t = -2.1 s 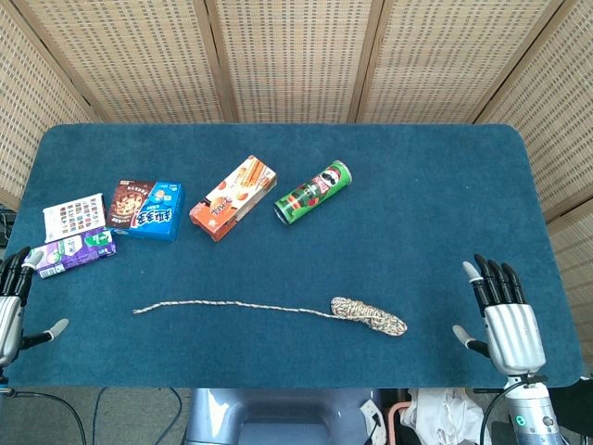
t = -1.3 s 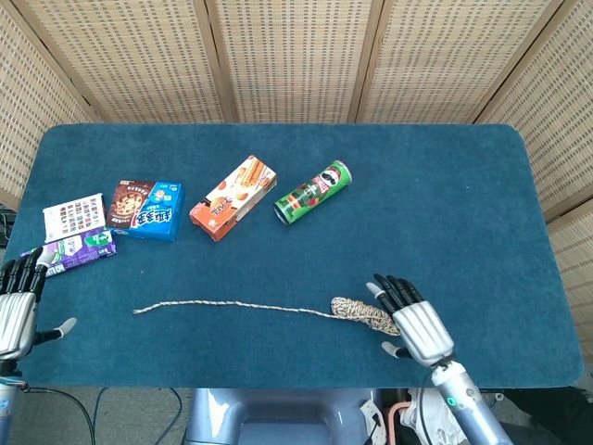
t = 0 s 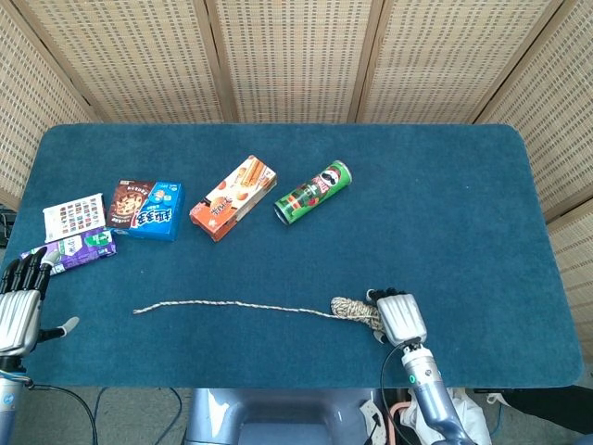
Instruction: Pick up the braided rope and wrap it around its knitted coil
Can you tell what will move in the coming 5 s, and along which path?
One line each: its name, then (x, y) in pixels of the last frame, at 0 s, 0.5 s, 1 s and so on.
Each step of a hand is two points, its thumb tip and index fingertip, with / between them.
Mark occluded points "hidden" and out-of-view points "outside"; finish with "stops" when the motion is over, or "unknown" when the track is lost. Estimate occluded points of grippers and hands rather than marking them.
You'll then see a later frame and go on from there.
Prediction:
braided rope with coil: (335, 312) (334, 312) (332, 310) (330, 310) (330, 309) (332, 308) (332, 308) (333, 306) (333, 306) (328, 304) (312, 295)
left robot hand: (78, 319)/(57, 251) (80, 319)/(62, 252) (125, 318)/(120, 270) (160, 312)/(163, 285) (166, 309)/(168, 291) (169, 307)/(169, 295) (170, 307)/(170, 297) (170, 306)/(170, 298) (168, 300)/(169, 297) (164, 293)/(165, 288) (151, 274)/(153, 270)
right robot hand: (375, 332)/(369, 295) (374, 326)/(370, 300) (371, 321)/(367, 297) (370, 320)/(365, 297) (371, 320)/(366, 296) (372, 319)/(367, 295) (372, 318)/(367, 295) (372, 317)/(368, 294) (372, 317)/(368, 294) (368, 316)/(364, 293) (351, 307)/(347, 284)

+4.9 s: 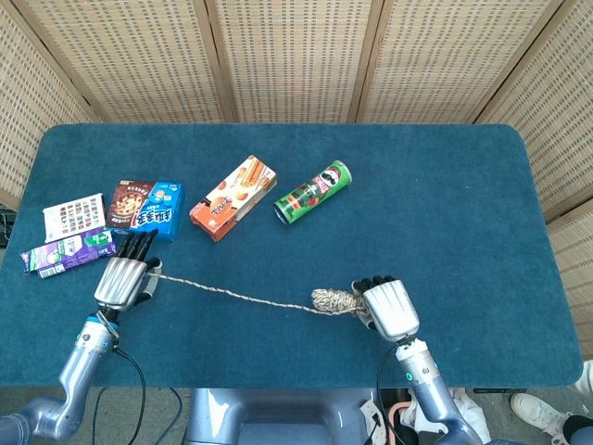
braided rope with coil: (320, 300) (280, 274) (267, 254) (262, 261) (259, 257) (259, 255) (257, 258) (267, 241) (271, 222) (261, 236) (249, 248)
left robot hand: (156, 277)/(158, 273) (132, 262)/(136, 258) (148, 277)/(153, 273) (170, 220)/(173, 213) (134, 146)/(138, 140) (112, 108)/(114, 101) (132, 136)/(135, 129) (166, 195)/(170, 189) (199, 244)/(204, 238) (239, 250)/(245, 245) (246, 186)/(253, 180)
right robot hand: (359, 312)/(355, 290) (321, 285)/(317, 260) (297, 257)/(291, 235) (295, 266)/(286, 247) (297, 275)/(286, 253) (300, 280)/(289, 257) (291, 282)/(282, 254) (286, 262)/(286, 231) (286, 241)/(293, 211) (275, 250)/(274, 222) (264, 267)/(258, 241)

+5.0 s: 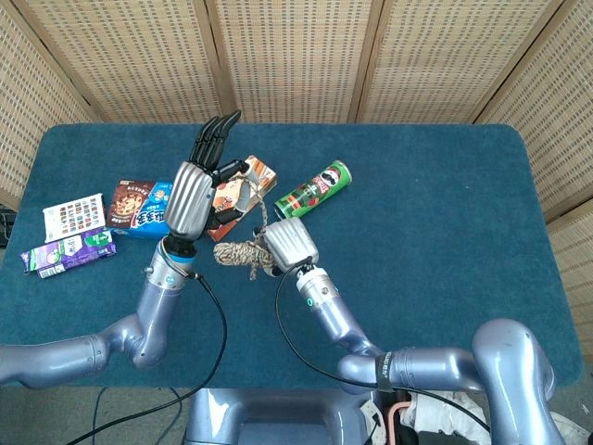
braided rope with coil: (249, 248) (231, 265) (223, 261) (231, 244) (243, 225) (256, 209) (268, 202) (276, 207) (267, 220) (253, 240) (241, 250)
left robot hand: (246, 186)/(253, 180) (194, 143)/(200, 137) (181, 154)/(187, 149) (187, 181)/(192, 176) (189, 206)/(195, 201) (195, 230)/(201, 224) (202, 252)/(208, 246) (214, 267)/(221, 262) (235, 254)/(241, 248) (247, 216)/(253, 210) (238, 196)/(243, 190)
right robot hand: (264, 267)/(258, 241) (254, 289)/(245, 260) (240, 288)/(237, 257) (238, 267)/(242, 234) (245, 245)/(253, 213) (256, 228)/(268, 199) (270, 219)/(282, 193) (279, 223)/(290, 197) (274, 236)/(278, 209) (264, 256)/(263, 228) (254, 268)/(251, 240)

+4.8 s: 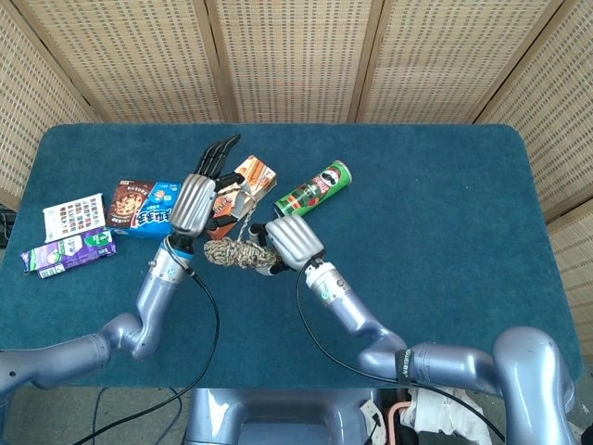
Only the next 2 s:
left robot hand: (243, 194)/(248, 189) (230, 198)/(234, 192) (232, 208)/(236, 201) (226, 230)/(234, 185) (192, 236)/(193, 168)
right robot hand: (257, 269)/(253, 241) (249, 268)/(248, 239) (247, 265)/(248, 235) (247, 262)/(249, 231) (254, 259)/(256, 228)

